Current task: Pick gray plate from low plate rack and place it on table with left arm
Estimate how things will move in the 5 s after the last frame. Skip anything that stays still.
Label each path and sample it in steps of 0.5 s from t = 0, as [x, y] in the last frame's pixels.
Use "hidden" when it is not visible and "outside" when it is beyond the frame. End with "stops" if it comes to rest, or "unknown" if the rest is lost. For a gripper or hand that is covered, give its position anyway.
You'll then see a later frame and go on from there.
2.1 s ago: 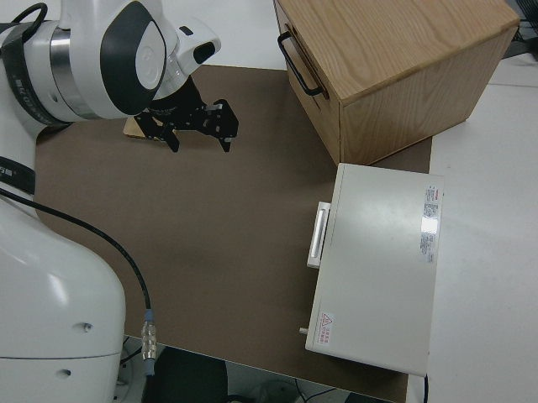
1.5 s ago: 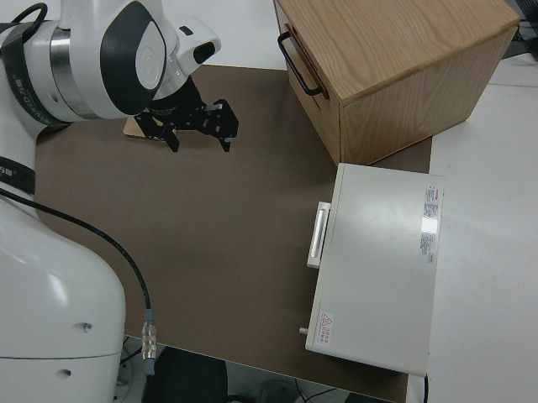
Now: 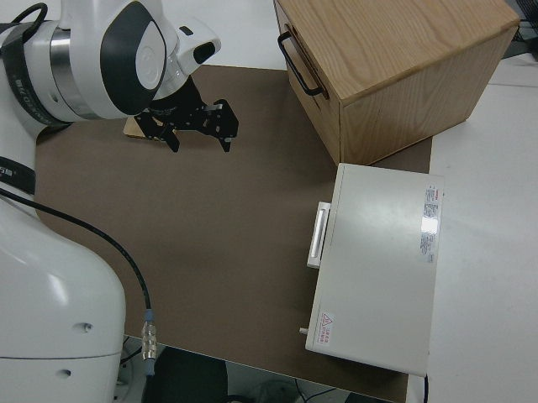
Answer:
gray plate: hidden hidden hidden hidden [24, 188] [32, 195] [41, 203] [46, 207] stops

